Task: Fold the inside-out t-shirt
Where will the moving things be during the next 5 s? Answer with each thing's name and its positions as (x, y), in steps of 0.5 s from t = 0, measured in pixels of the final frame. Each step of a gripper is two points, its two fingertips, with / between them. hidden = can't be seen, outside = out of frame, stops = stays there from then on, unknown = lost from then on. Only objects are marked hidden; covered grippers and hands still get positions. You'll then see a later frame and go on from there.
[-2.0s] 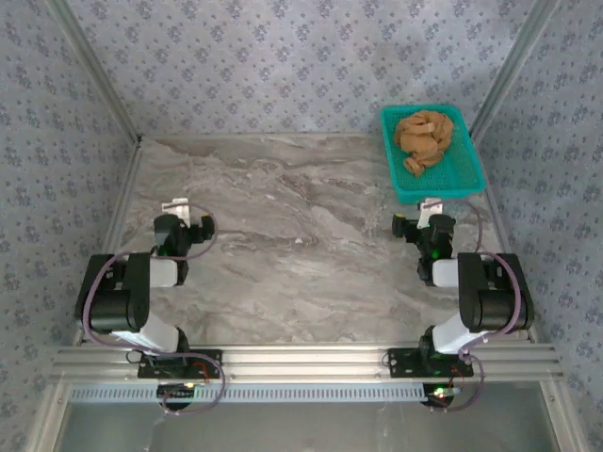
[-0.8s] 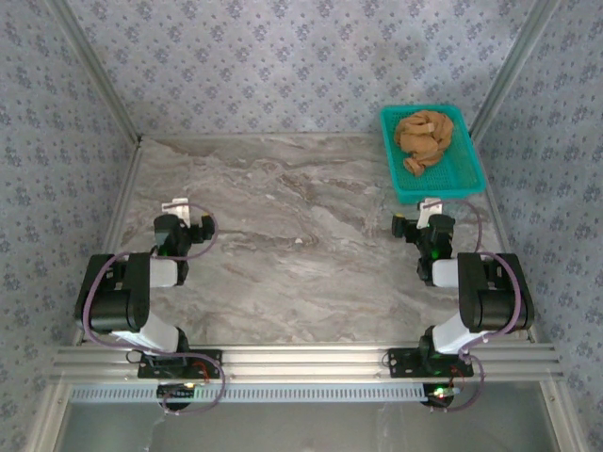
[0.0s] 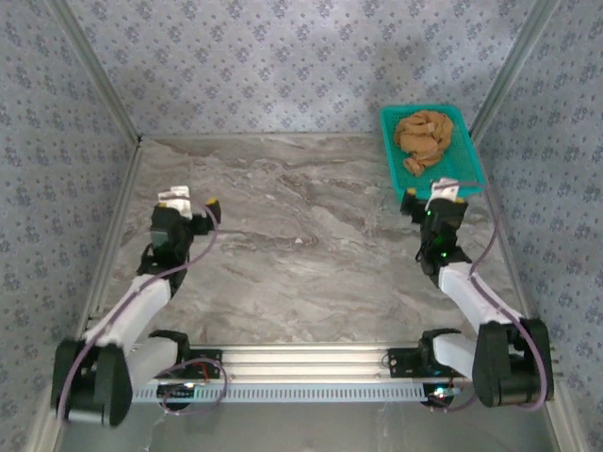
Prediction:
orange t-shirt: (423, 139) (423, 139) (423, 139) (423, 139) (423, 139) (419, 142) (409, 136) (358, 172) (320, 218) stops
robot's left gripper: (175, 203)/(210, 200) (166, 248)/(196, 233) (165, 248)/(194, 232) (170, 249)/(198, 234) (170, 249)/(198, 234) (170, 249)/(198, 234) (174, 249)/(200, 236) (197, 222)/(220, 214) (222, 230)/(243, 224) (242, 247)/(265, 242) (255, 250)/(269, 247)
robot's right gripper: (414, 192)/(450, 199) (421, 144)/(443, 169) (405, 132)/(413, 152) (411, 135)/(413, 145) (416, 138)/(416, 138) (441, 87)/(441, 87) (408, 102)/(408, 102) (347, 72)/(347, 72) (292, 197)/(298, 197) (307, 214)/(334, 210) (331, 234)/(355, 232)

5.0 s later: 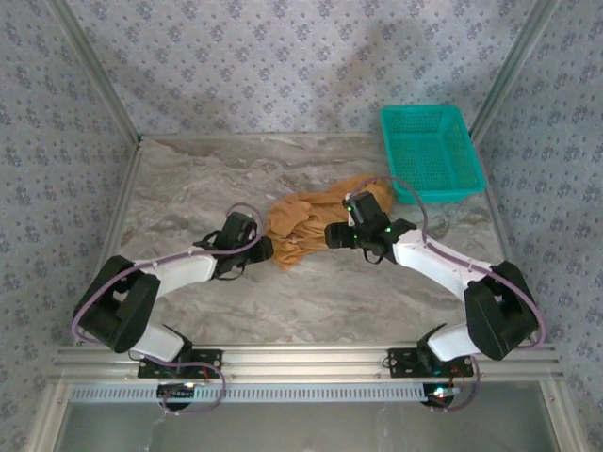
orange t-shirt: (323, 216) (323, 216) (323, 216) (319, 218) (322, 220) (323, 221) (302, 221) (299, 197) (294, 202) (295, 219) (295, 219)
robot's left gripper: (255, 250)/(269, 247) (261, 245)/(261, 245) (244, 236)/(244, 236) (230, 246)/(237, 243) (260, 255)/(277, 248) (279, 245)/(279, 245) (256, 237)/(256, 237) (194, 182)/(194, 182) (188, 170)/(188, 170) (232, 202)/(232, 202) (216, 201)/(216, 201)
robot's right gripper: (331, 234)/(355, 232) (333, 238)/(352, 237) (326, 244)/(336, 244) (323, 237)/(323, 237) (328, 230)/(328, 230) (361, 229)/(378, 234) (369, 228)/(370, 228) (388, 162)/(388, 162) (384, 161)/(384, 161) (329, 199)/(345, 204) (273, 244)/(290, 246)

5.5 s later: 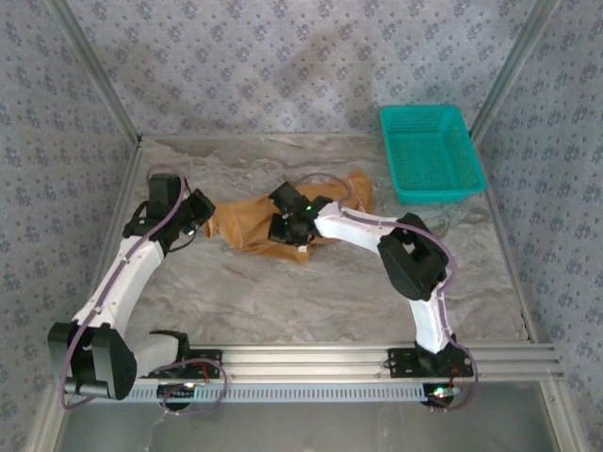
orange t-shirt: (295, 219) (313, 220) (337, 221) (350, 223) (345, 220) (333, 212) (322, 204) (306, 201) (284, 206) (282, 226) (286, 250)
robot's left gripper: (210, 206)/(210, 206) (229, 202)/(248, 191) (247, 227)/(261, 219) (281, 239)/(291, 234) (227, 183)/(227, 183) (205, 196)/(205, 196) (210, 218)/(210, 218) (165, 167)/(165, 167) (125, 145)/(125, 145) (187, 170)/(192, 167) (193, 210)/(210, 197)
robot's right gripper: (277, 237)/(278, 237) (365, 193)/(366, 193) (401, 199)/(401, 199) (399, 205)/(399, 205) (414, 178)/(414, 178) (417, 180)/(417, 180) (407, 190)/(407, 190) (397, 152)/(397, 152) (416, 135)/(416, 135) (364, 155)/(372, 162) (340, 203)/(352, 208)

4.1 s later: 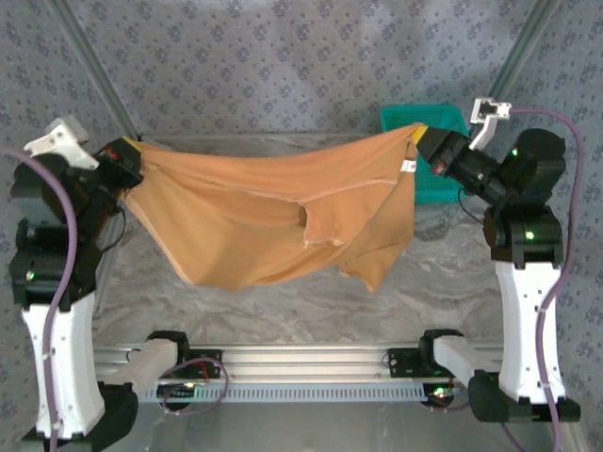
orange t-shirt: (280, 207) (283, 231) (286, 255) (287, 265) (290, 259) (290, 256) (287, 258) (282, 229) (287, 222) (295, 221) (295, 218)
robot's left gripper: (130, 140)/(130, 140) (187, 192)/(204, 182) (198, 222)/(214, 209) (200, 241)/(216, 228) (199, 238)/(213, 226) (205, 239)/(219, 227) (225, 237)/(240, 227) (213, 235)/(226, 224) (277, 262)/(290, 252) (243, 195)/(256, 184) (235, 186)/(245, 177)
robot's right gripper: (415, 130)/(415, 130) (355, 164)/(368, 175) (331, 225)/(344, 229) (319, 251)/(330, 253) (301, 184)/(301, 184) (279, 147)/(295, 157) (316, 220)/(336, 228) (314, 202)/(333, 210) (298, 170)/(316, 178) (323, 187)/(344, 194) (332, 202)/(352, 209)

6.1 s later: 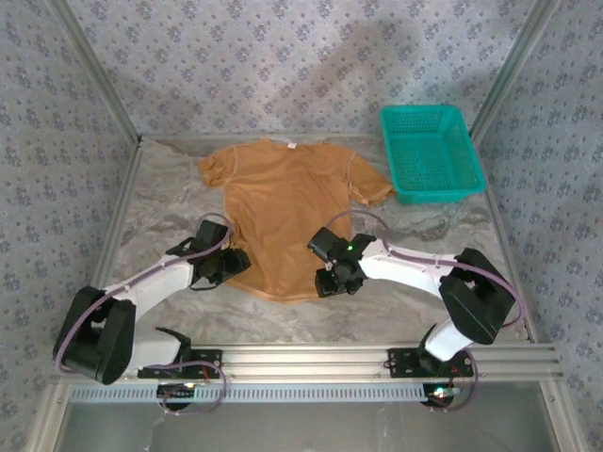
robot's left gripper: (232, 272)/(245, 264) (230, 270)/(243, 262) (273, 264)/(290, 268) (302, 271)/(318, 289) (284, 246)/(293, 252) (263, 251)/(263, 251) (288, 222)/(288, 222) (275, 221)/(275, 221) (279, 224)/(279, 224) (299, 230)/(299, 230) (309, 216)/(309, 216)
robot's right gripper: (325, 290)/(338, 288) (331, 287)/(331, 287) (339, 264)/(339, 264) (342, 261)/(342, 261) (354, 251)/(354, 251) (366, 244)/(366, 244) (317, 264)/(317, 264) (274, 255)/(289, 256) (349, 227)/(363, 235) (361, 232)/(376, 239) (330, 265)/(332, 265)

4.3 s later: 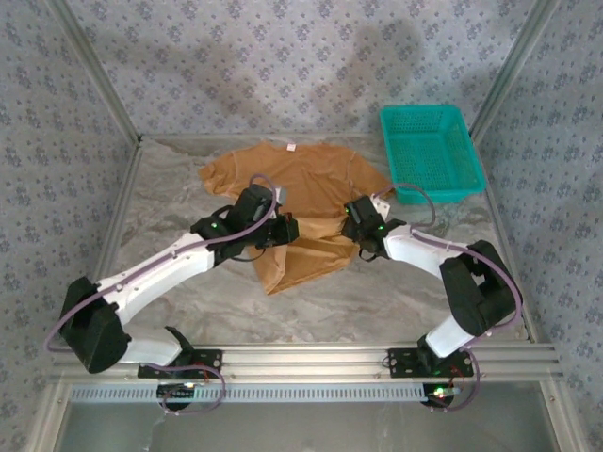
orange t-shirt: (297, 202) (298, 201) (298, 201) (307, 199) (306, 200) (305, 202) (297, 205) (293, 210) (293, 205) (291, 191) (292, 196)
robot's left gripper: (297, 229)/(297, 229) (308, 217)/(308, 217) (310, 215)/(310, 215) (342, 208)/(342, 208) (337, 194)/(337, 194) (288, 182)/(288, 182) (247, 177)/(247, 177) (246, 190)/(246, 190) (267, 164)/(267, 164) (293, 148)/(293, 148) (290, 151)/(290, 151)
robot's right gripper: (352, 227)/(369, 234) (345, 251)/(350, 252) (300, 238)/(301, 238) (294, 186)/(311, 200) (284, 188)/(302, 204) (307, 209)/(307, 209) (318, 199)/(318, 199) (318, 215)/(318, 216) (294, 222)/(294, 222) (308, 188)/(319, 194) (290, 200)/(317, 210)

